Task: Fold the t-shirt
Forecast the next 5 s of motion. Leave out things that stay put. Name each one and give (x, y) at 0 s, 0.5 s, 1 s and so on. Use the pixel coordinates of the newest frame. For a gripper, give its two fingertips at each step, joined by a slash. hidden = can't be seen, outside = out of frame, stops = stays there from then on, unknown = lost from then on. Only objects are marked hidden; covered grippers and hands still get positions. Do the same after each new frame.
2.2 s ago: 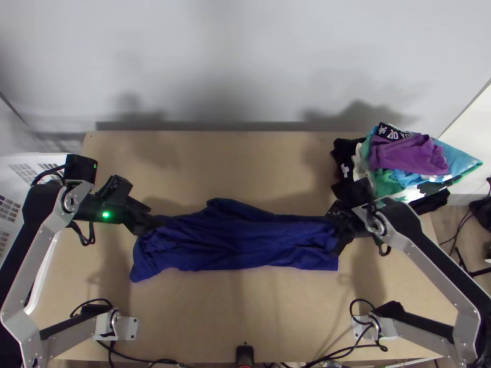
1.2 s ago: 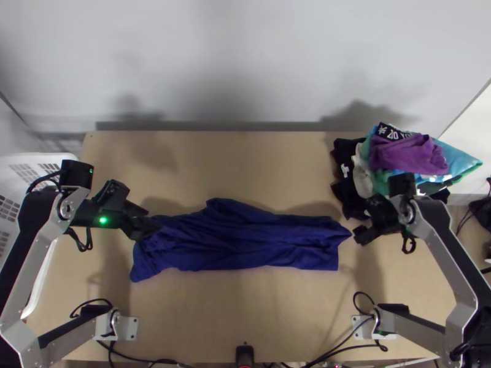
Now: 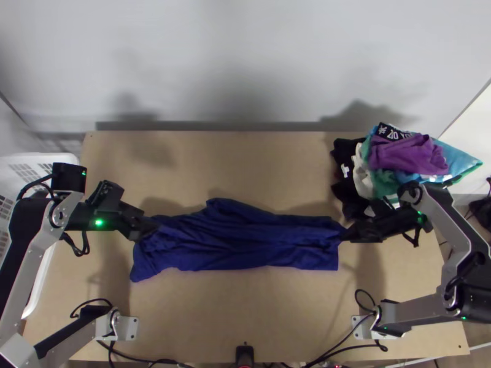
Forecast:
blue t-shirt: (232, 241) (232, 241) (232, 241) (232, 241) (232, 241) (232, 241) (230, 240) (229, 239) (228, 238) (213, 237) (189, 240)
robot's left gripper: (143, 215)/(161, 228) (141, 215)/(159, 228) (140, 217)/(159, 231) (140, 220)/(158, 233) (139, 221)/(157, 234) (138, 221)/(157, 234) (138, 221)/(157, 234) (137, 223)/(156, 235) (137, 224)/(156, 236) (128, 219)/(149, 231) (104, 213)/(129, 224)
robot's right gripper: (338, 239)/(350, 242) (334, 242)/(346, 245) (328, 242)/(341, 242) (326, 247)/(341, 243) (324, 249)/(340, 245) (320, 249)/(335, 246) (308, 244)/(322, 241) (308, 242)/(310, 242) (308, 229)/(309, 228) (262, 224)/(263, 222) (197, 232)/(198, 231)

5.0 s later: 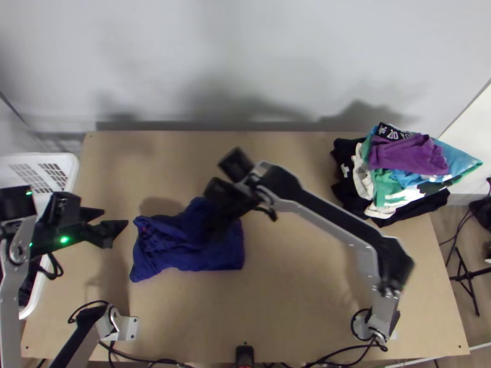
blue t-shirt: (189, 240) (184, 242) (182, 242) (182, 242) (182, 242) (182, 242) (182, 242) (182, 242) (180, 243) (176, 244) (175, 244)
robot's left gripper: (104, 213)/(129, 224) (87, 221)/(116, 229) (87, 228)/(116, 236) (89, 233)/(118, 240) (89, 234)/(118, 244) (113, 228)/(136, 242) (164, 217)/(177, 241) (179, 224)/(188, 244) (153, 232)/(162, 251) (125, 230)/(137, 250) (92, 218)/(114, 236)
robot's right gripper: (197, 232)/(198, 231) (160, 248)/(161, 246) (154, 251)/(156, 245) (158, 259)/(168, 236) (159, 259)/(170, 236) (194, 243)/(195, 241) (223, 225)/(223, 225) (237, 221)/(237, 221) (240, 218)/(240, 218) (237, 221)/(237, 221) (224, 239)/(234, 227)

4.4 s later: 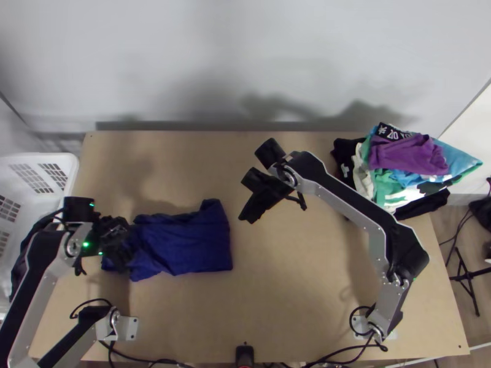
blue t-shirt: (176, 244) (175, 244) (175, 244) (175, 244) (175, 244) (175, 244) (175, 244) (171, 245) (181, 227) (204, 205) (243, 184)
robot's left gripper: (128, 234)/(138, 253) (99, 217)/(118, 236) (78, 223)/(105, 238) (73, 229)/(102, 242) (71, 233)/(101, 247) (70, 237)/(100, 250) (69, 239)/(99, 252) (68, 239)/(98, 252) (66, 237)/(96, 250) (63, 230)/(92, 244) (65, 221)/(92, 236)
robot's right gripper: (238, 220)/(238, 220) (228, 235)/(234, 227) (220, 232)/(232, 225) (219, 236)/(231, 232) (216, 241)/(231, 234) (212, 240)/(229, 231) (205, 242)/(222, 234) (190, 245)/(199, 241) (189, 236)/(191, 236) (215, 175)/(216, 175) (258, 158)/(259, 158)

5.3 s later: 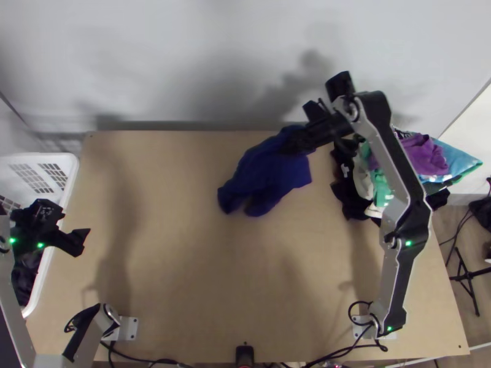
blue t-shirt: (267, 172) (305, 153) (326, 137) (352, 129) (374, 128) (391, 137) (395, 147) (398, 156) (399, 158) stops
robot's left gripper: (66, 216)/(92, 232) (66, 210)/(92, 227) (69, 209)/(93, 226) (71, 208)/(95, 225) (72, 210)/(96, 228) (74, 214)/(98, 231) (78, 216)/(102, 233) stops
robot's right gripper: (276, 151)/(277, 152) (312, 132)/(314, 133) (333, 115)/(335, 115) (359, 104)/(361, 104) (386, 101)/(388, 101) (419, 111)/(420, 111) (430, 145)/(431, 145) (428, 162)/(434, 166) (437, 152)/(452, 161) (466, 145)/(478, 151) (416, 125)/(416, 125)

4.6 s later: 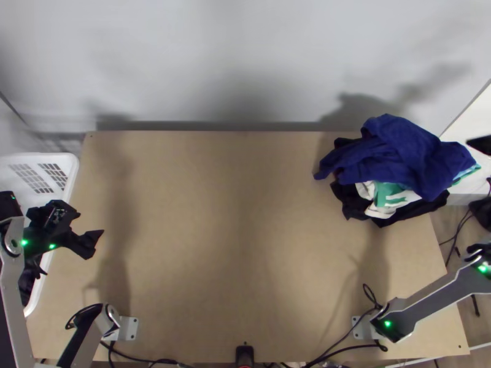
blue t-shirt: (400, 158) (396, 161) (393, 164) (394, 164) (401, 160) (402, 164) (400, 169) stops
robot's left gripper: (81, 216)/(105, 233) (79, 217)/(105, 233) (78, 219)/(105, 233) (78, 219)/(105, 234) (79, 222)/(106, 237) (82, 228)/(108, 243) (88, 225)/(115, 242) (91, 218)/(123, 231) (107, 221)/(136, 233) (115, 226)/(142, 238) (116, 229)/(143, 241)
robot's right gripper: (461, 139)/(466, 141) (408, 127)/(408, 127) (397, 143)/(397, 143) (385, 151)/(403, 152) (409, 110)/(438, 111) (407, 116)/(426, 116) (390, 142)/(424, 138) (401, 187)/(443, 188) (392, 216)/(432, 218) (379, 224)/(415, 224) (377, 225)/(412, 225)

